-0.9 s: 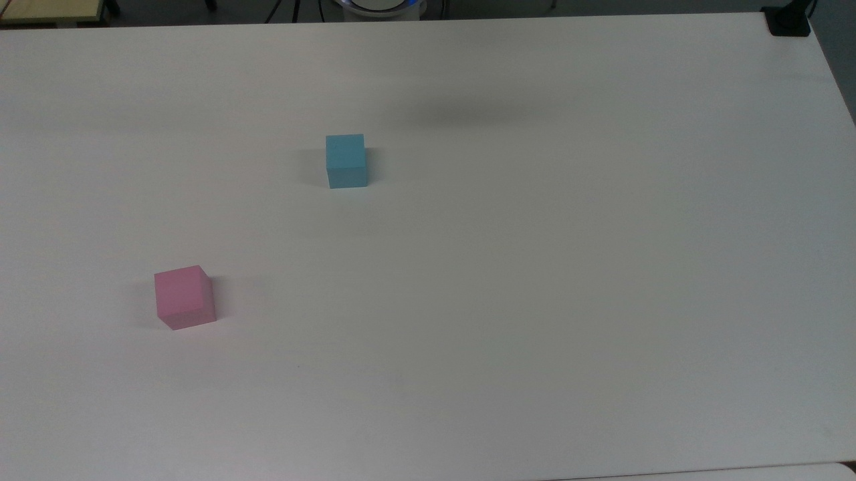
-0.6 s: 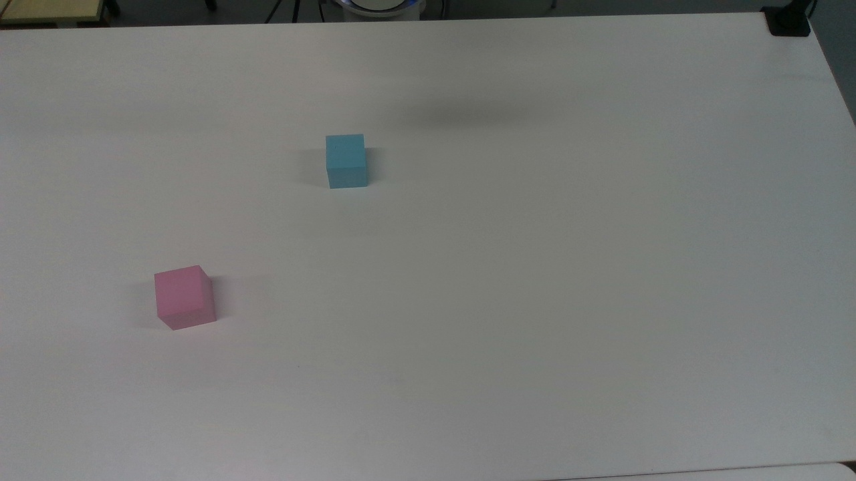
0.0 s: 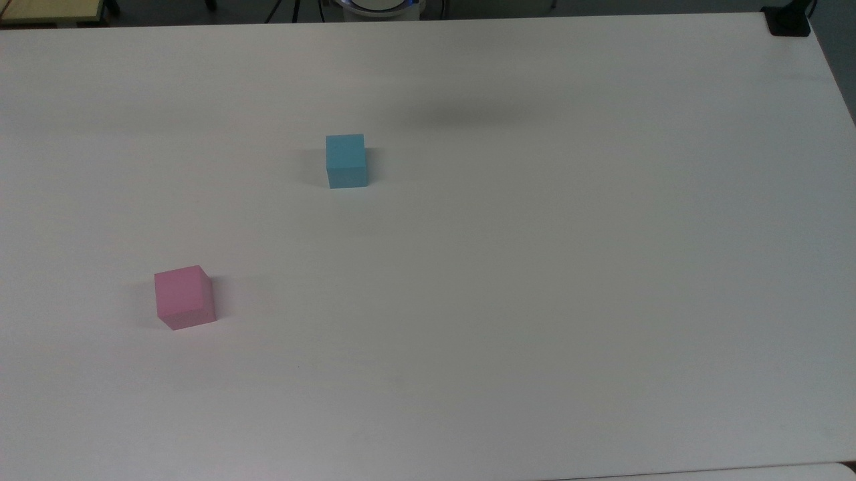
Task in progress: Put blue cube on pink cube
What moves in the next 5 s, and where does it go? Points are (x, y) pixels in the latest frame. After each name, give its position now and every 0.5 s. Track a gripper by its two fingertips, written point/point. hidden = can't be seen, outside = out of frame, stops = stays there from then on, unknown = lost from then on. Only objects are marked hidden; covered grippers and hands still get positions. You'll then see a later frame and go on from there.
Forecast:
blue cube: (346, 160) (346, 160) (346, 160) (346, 160) (346, 160) (347, 160) (352, 161) (303, 121) (211, 150) (160, 212) (159, 265)
gripper: (329, 1)/outside (327, 4)/(407, 1) (334, 57)/(409, 54) (319, 96)/(386, 94) (315, 128)/(375, 126) (319, 152)/(374, 149) (338, 161)/(372, 159) (286, 108)/(327, 106) (196, 139)/(240, 143) (135, 205)/(179, 213) (141, 261)/(183, 270)

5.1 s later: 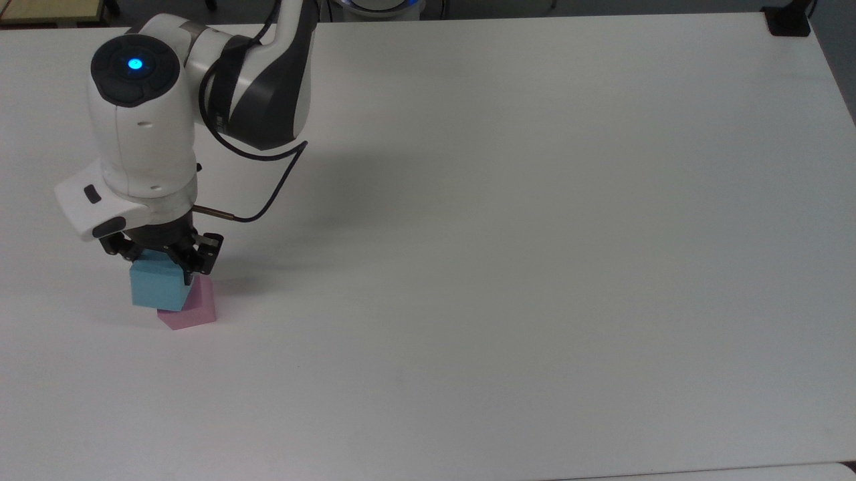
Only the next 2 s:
blue cube: (162, 278) (176, 284) (173, 297) stops
gripper: (146, 269)/(188, 278) (161, 276)/(205, 285) (155, 272)/(220, 285) (146, 237)/(214, 252) (138, 151)/(213, 167)

